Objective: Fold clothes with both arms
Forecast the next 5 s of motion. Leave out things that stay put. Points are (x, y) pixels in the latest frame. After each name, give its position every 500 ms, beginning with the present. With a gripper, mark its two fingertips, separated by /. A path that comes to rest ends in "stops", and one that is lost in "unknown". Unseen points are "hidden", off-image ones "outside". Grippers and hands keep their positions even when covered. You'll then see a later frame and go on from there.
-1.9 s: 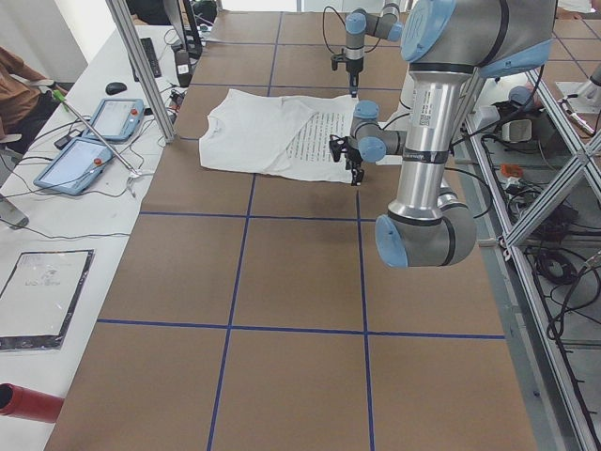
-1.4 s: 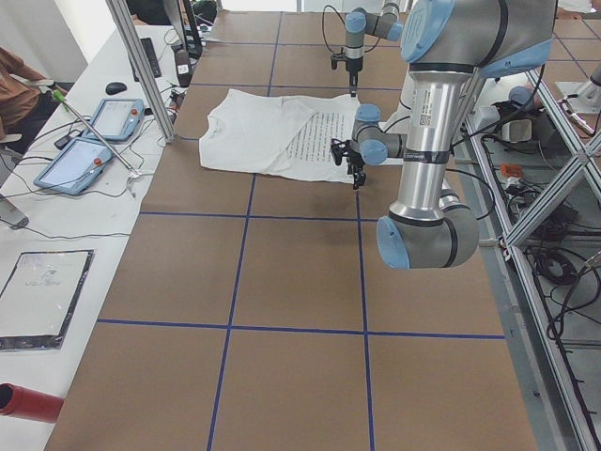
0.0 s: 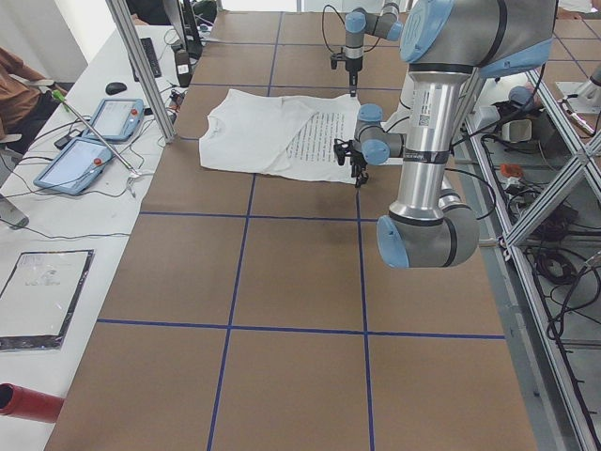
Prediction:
white printed T-shirt: (280, 136) (280, 136) (280, 136) (285, 137) (295, 139) (305, 142) (304, 143) (301, 145) (298, 147) (294, 147) (291, 146)
robot's left gripper: (357, 187)/(354, 177) (357, 185)/(355, 179) (356, 179)/(356, 177) (359, 167)/(358, 166) (368, 155)/(368, 154) (388, 150)/(388, 150) (402, 145)/(401, 144) (387, 149)/(387, 148) (357, 150)/(357, 150) (339, 155)/(338, 154) (321, 159)/(320, 158)
robot's right gripper: (354, 97)/(354, 96) (354, 97)/(354, 97) (354, 97)/(354, 97) (354, 95)/(354, 95) (358, 87)/(358, 87) (369, 81)/(369, 81) (374, 78)/(374, 78) (360, 80)/(360, 79) (343, 80)/(343, 80) (327, 74)/(327, 74) (315, 75)/(315, 75)

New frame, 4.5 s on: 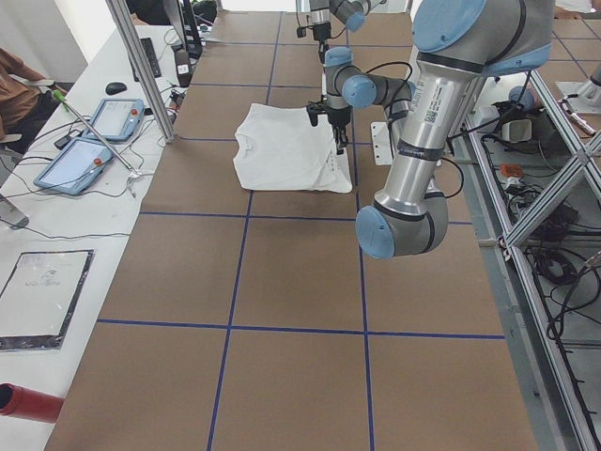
white printed T-shirt: (294, 147) (292, 146) (289, 145) (287, 145) (284, 144) (282, 144) stops
robot's left gripper: (339, 155)/(339, 154) (321, 159)/(321, 158) (305, 157)/(305, 156) (291, 154)/(290, 153) (275, 163)/(274, 162) (264, 169)/(263, 168) (259, 175)/(259, 174) (256, 179)/(256, 178) stops
robot's right gripper: (327, 74)/(327, 74) (315, 75)/(315, 75) (300, 71)/(300, 71) (284, 71)/(284, 71) (271, 77)/(272, 77) (264, 82)/(264, 82) (260, 84)/(260, 84) (259, 85)/(259, 84) (257, 86)/(257, 85) (254, 89)/(255, 88) (255, 92)/(255, 92)

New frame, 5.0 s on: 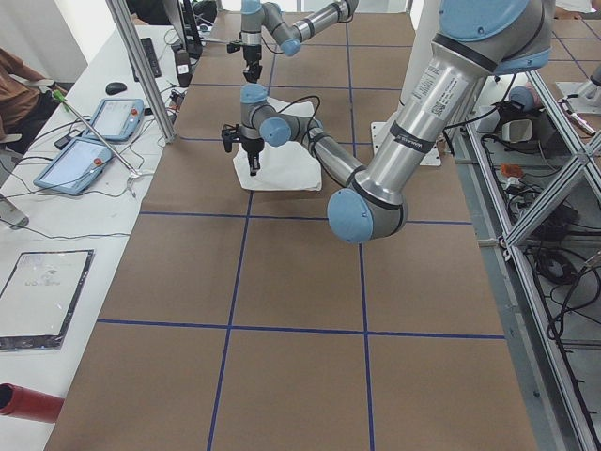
white printed T-shirt: (279, 147) (279, 148) (280, 149) (280, 150) (280, 150) (280, 150) (280, 150) (280, 150) (280, 150) (289, 143) (304, 131)
robot's left gripper: (254, 175)/(254, 175) (253, 176)/(253, 176) (254, 181)/(251, 168) (253, 182)/(249, 165) (252, 177)/(248, 160) stops
robot's right gripper: (255, 92)/(255, 92) (256, 93)/(256, 92) (256, 96)/(260, 93) (265, 94)/(271, 90) (287, 102)/(292, 96) (305, 105)/(308, 98) (311, 111)/(314, 103) (312, 110)/(314, 105) (314, 107)/(314, 107) (314, 94)/(314, 94) (331, 79)/(331, 79)

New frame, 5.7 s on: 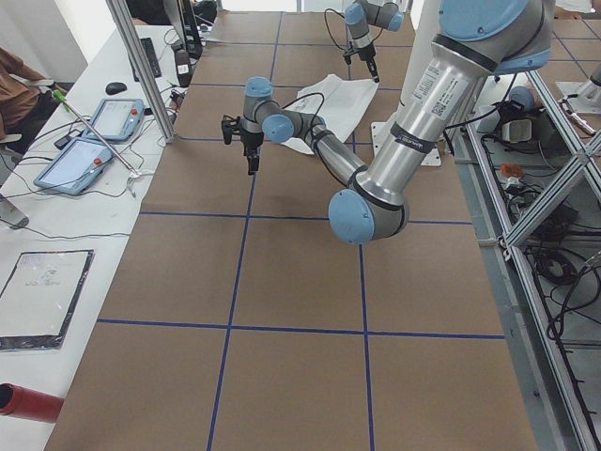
robot's left gripper: (251, 174)/(247, 157) (254, 172)/(251, 155) (281, 158)/(278, 140) (320, 149)/(314, 131) (343, 154)/(335, 138) (340, 157)/(333, 142) (335, 156)/(329, 144) (330, 159)/(325, 148) (329, 159)/(325, 149) (329, 154)/(328, 150) (320, 154)/(319, 154)
robot's right gripper: (378, 82)/(378, 82) (385, 90)/(384, 86) (358, 88)/(357, 82) (330, 73)/(330, 69) (320, 66)/(320, 62) stops

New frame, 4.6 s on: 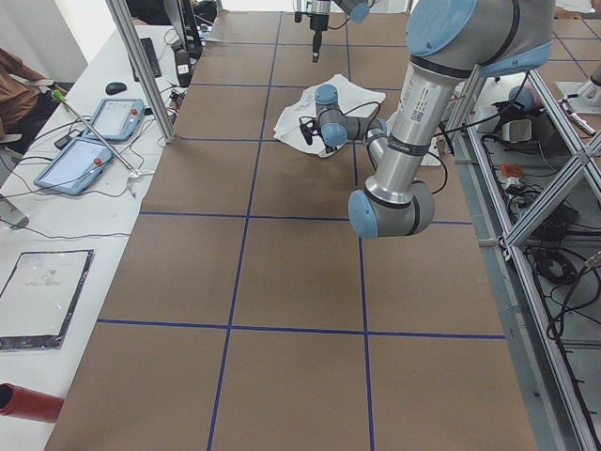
white printed T-shirt: (329, 115) (324, 119) (312, 125) (299, 129) (289, 131) (281, 133) stops
robot's left gripper: (329, 153)/(328, 151) (314, 155)/(314, 154) (286, 155)/(285, 154) (257, 154)/(257, 154) (236, 150)/(236, 149) (226, 147)/(226, 147) (224, 147)/(224, 143) (218, 151)/(218, 132) (221, 153)/(222, 133) (247, 159)/(246, 138) (259, 161)/(259, 139)
robot's right gripper: (316, 63)/(317, 60) (315, 63)/(317, 60) (315, 63)/(316, 60) (312, 62)/(314, 59) (312, 62)/(313, 58) (312, 62)/(313, 59) (311, 62)/(313, 59) (312, 64)/(313, 60) (319, 80)/(318, 74) (323, 106)/(320, 95) (331, 123)/(324, 110)

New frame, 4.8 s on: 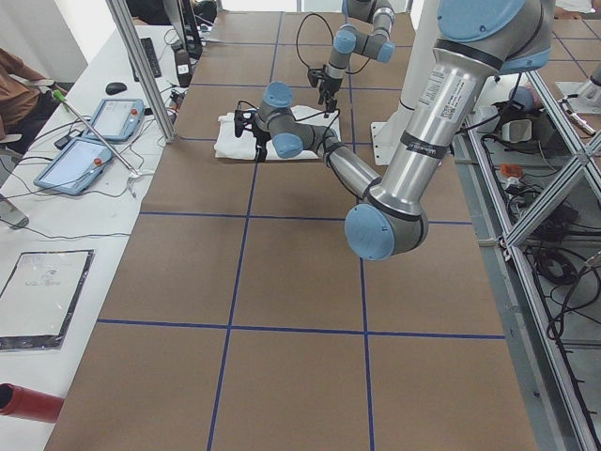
robot's right gripper: (326, 118)/(321, 105) (333, 124)/(326, 110) (335, 124)/(327, 110) (335, 125)/(327, 111) (330, 123)/(322, 108) (326, 112)/(317, 97) (325, 101)/(317, 86) (319, 107)/(310, 93) (324, 115)/(315, 101) (327, 119)/(318, 105) (330, 119)/(321, 106)

